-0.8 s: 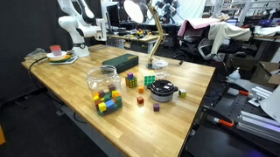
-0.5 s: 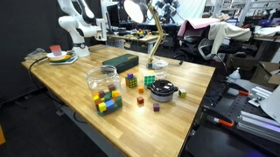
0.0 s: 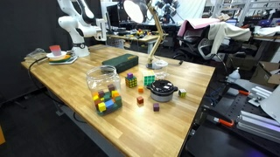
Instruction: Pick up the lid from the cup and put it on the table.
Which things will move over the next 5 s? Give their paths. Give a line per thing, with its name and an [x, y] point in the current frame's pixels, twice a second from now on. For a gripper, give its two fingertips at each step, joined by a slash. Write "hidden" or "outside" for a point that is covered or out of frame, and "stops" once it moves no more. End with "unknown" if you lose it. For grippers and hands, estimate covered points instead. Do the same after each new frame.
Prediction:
gripper: outside outside [179, 2]/[159, 6] [161, 25]/[143, 26] [157, 29]/[140, 29] [159, 32]/[143, 33] [163, 43]/[149, 44] [167, 44]/[153, 45] [166, 49]/[153, 49] [166, 49]/[153, 49] [168, 50]/[155, 51]

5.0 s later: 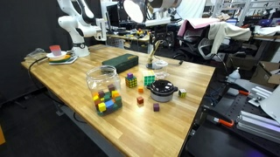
clear plastic lid: [160, 63] [160, 63] [160, 63] [160, 63] [159, 62] [155, 56] [162, 50] [177, 55] [183, 68] [183, 75] [183, 80]
gripper: [168, 50]/[155, 51] [171, 56]/[158, 56] [168, 61]/[156, 61] [164, 62]/[156, 61] [161, 61]/[157, 61] [158, 55]/[154, 54] [164, 48]/[160, 48] [180, 54]/[176, 53] [187, 67]/[183, 66] [188, 74]/[184, 73] [186, 74]/[179, 72]

